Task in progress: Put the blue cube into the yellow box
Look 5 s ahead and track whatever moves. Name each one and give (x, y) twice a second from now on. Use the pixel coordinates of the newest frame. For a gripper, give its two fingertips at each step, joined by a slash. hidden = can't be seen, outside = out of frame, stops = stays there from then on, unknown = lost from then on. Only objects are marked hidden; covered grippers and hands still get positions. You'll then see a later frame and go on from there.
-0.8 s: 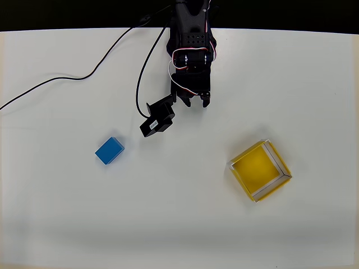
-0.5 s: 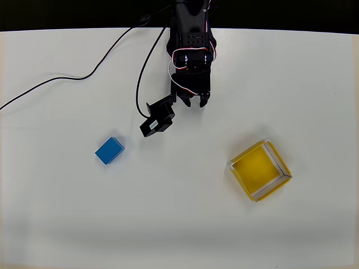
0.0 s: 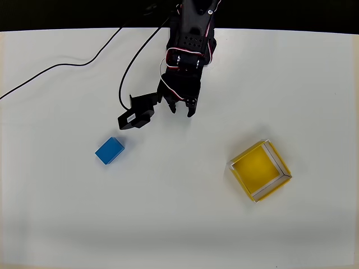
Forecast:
blue cube: (110, 151) (110, 151) (110, 151) (110, 151) (110, 151) (109, 150) (134, 165) (159, 179) (184, 194) (256, 193) (270, 181)
black robot gripper: (174, 113)/(189, 117) (122, 129)/(149, 150) (103, 139)/(123, 159) (96, 147)/(109, 168) (102, 146)/(117, 170) (102, 146)/(117, 159) (125, 164)/(143, 173) (148, 181)/(169, 186) (172, 198)/(196, 200) (247, 202)/(269, 192) (262, 190)/(282, 179)

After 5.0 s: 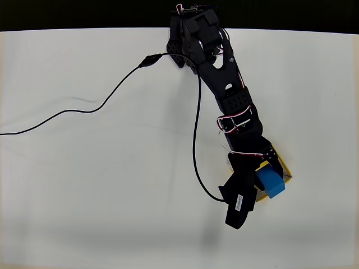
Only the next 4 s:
blue cube: (270, 181) (264, 174) (259, 168) (261, 169) stops
black robot gripper: (262, 190)/(282, 179) (254, 182)/(274, 171) (245, 177)/(266, 167) (234, 184)/(250, 178) (215, 174)/(227, 171) (192, 142)/(201, 141) (187, 124)/(193, 123) (190, 115)/(196, 115) (193, 107)/(199, 106)

